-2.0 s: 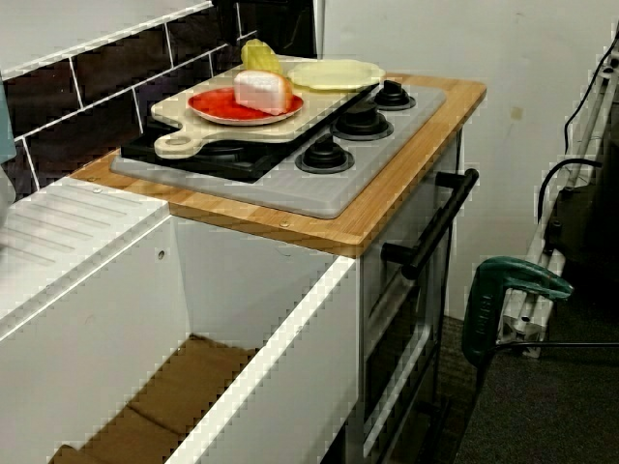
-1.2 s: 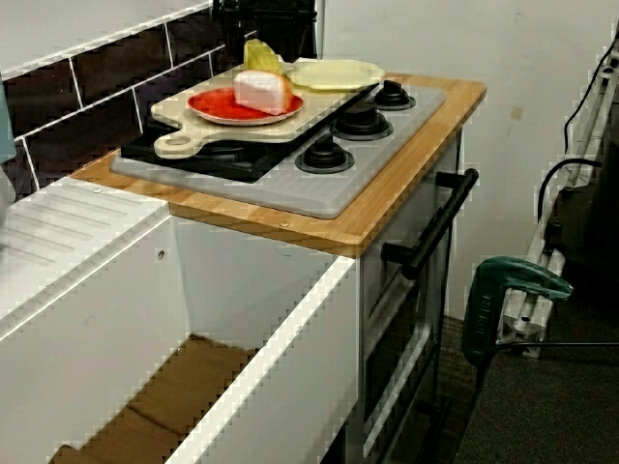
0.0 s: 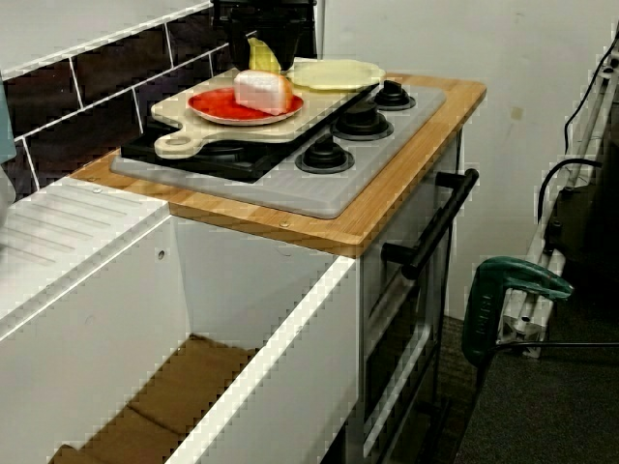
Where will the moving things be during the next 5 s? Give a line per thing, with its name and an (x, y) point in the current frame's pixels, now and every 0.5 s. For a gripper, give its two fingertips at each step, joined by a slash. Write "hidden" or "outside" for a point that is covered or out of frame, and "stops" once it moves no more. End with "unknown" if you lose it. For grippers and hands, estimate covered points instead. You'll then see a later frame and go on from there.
yellow toy corn: (263, 61) (267, 51) (281, 43) (310, 41) (339, 39) (337, 49) (335, 59) (336, 62) stops
black robot gripper: (242, 68)/(283, 70) (246, 58)/(287, 60) (260, 51)/(301, 53) (290, 47)/(332, 52) (319, 44)/(363, 50) (316, 49)/(363, 56) (313, 54)/(364, 62) (313, 56)/(367, 65) (316, 57)/(371, 66) (296, 51)/(352, 57) (276, 45)/(332, 48)

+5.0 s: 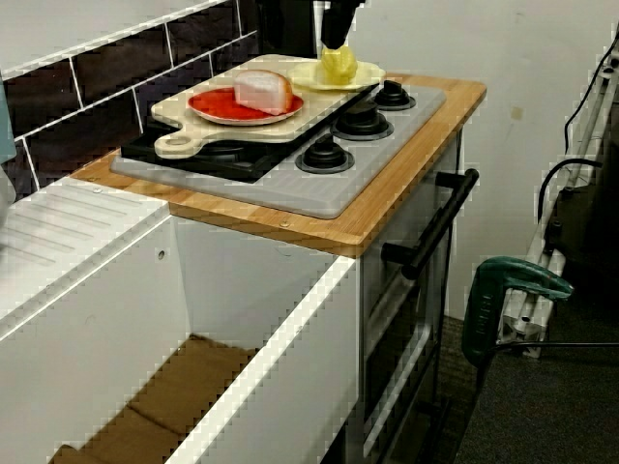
white and orange toy sushi: (263, 92) (263, 92) (263, 92) (263, 92) (264, 91) (264, 91) (264, 90) (263, 89) (260, 90) (258, 83) (259, 53)
black robot gripper: (276, 45)/(332, 48) (272, 53)/(326, 52) (268, 62)/(320, 56) (266, 70)/(316, 62) (264, 78)/(312, 70) (261, 86)/(309, 77) (254, 89)/(301, 79) (245, 92)/(292, 82) (239, 100)/(287, 90) (243, 92)/(281, 85) (244, 61)/(283, 57)

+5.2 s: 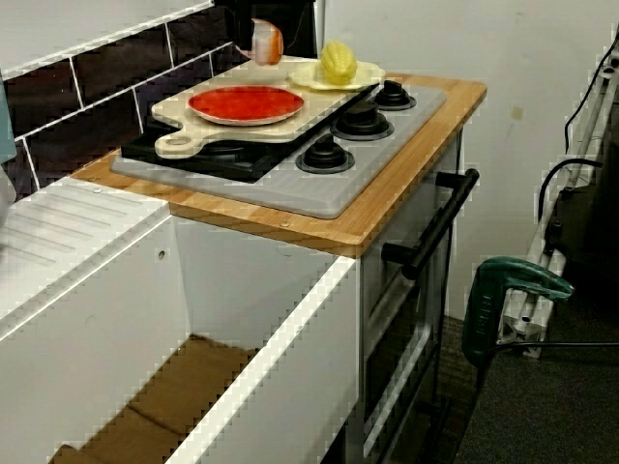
white and orange toy sushi: (259, 42) (260, 35) (262, 36) (263, 47) (265, 59) stops
black robot gripper: (245, 49)/(283, 45) (245, 41)/(286, 39) (245, 40)/(289, 40) (248, 51)/(295, 52) (250, 62)/(300, 64) (259, 35)/(310, 36) (273, 19)/(325, 20) (293, 19)/(346, 22) (312, 19)/(367, 23) (314, 35)/(365, 38) (315, 50)/(363, 53)

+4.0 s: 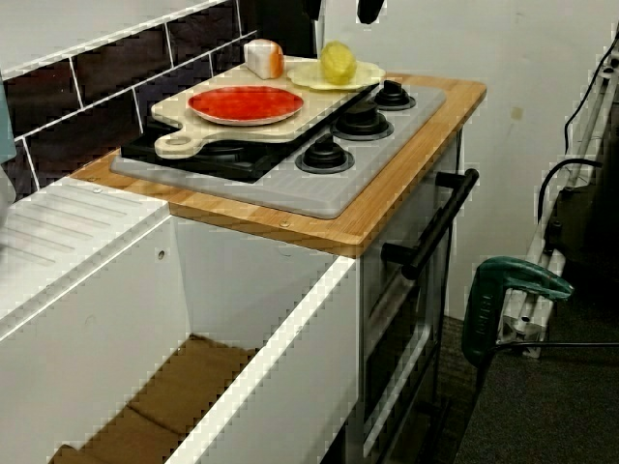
yellow toy corn: (338, 63) (338, 63) (339, 62) (339, 62) (329, 51) (315, 36) (302, 22) (290, 38) (287, 63) (279, 78) (266, 87)
black robot gripper: (312, 19)/(367, 23) (314, 35)/(365, 38) (315, 50)/(363, 53) (317, 66)/(361, 69) (306, 58)/(351, 59) (292, 45)/(338, 42) (278, 32)/(326, 26) (262, 48)/(309, 38) (260, 73)/(304, 61) (253, 85)/(297, 72) (242, 89)/(288, 77)

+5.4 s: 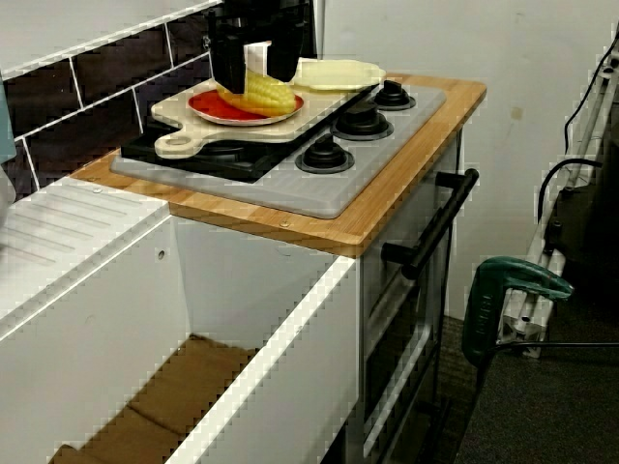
white and orange toy sushi: (263, 59) (263, 59) (263, 59) (263, 59) (263, 59) (263, 59) (263, 59) (264, 59) (267, 59) (271, 59) (277, 50)
black robot gripper: (233, 93)/(281, 81) (242, 74)/(292, 66) (252, 56)/(302, 51) (252, 36)/(303, 34) (248, 15)/(298, 15) (248, 27)/(298, 28) (248, 38)/(298, 40) (247, 49)/(296, 51) (248, 57)/(295, 58) (255, 60)/(296, 59) (262, 53)/(300, 51)

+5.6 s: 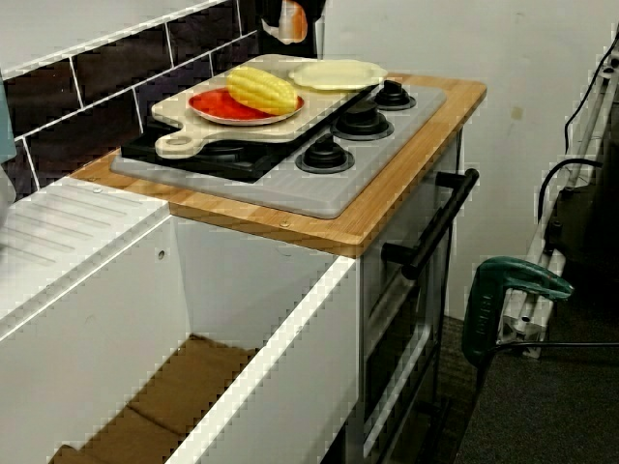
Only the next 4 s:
white and orange toy sushi: (285, 21) (313, 29) (334, 38) (343, 50) (353, 62) stops
black robot gripper: (272, 26)/(310, 23) (300, 32)/(340, 31) (316, 38)/(357, 38) (314, 44)/(359, 44) (311, 49)/(360, 49) (301, 46)/(350, 46) (288, 44)/(338, 43) (272, 42)/(322, 39) (256, 41)/(307, 36)

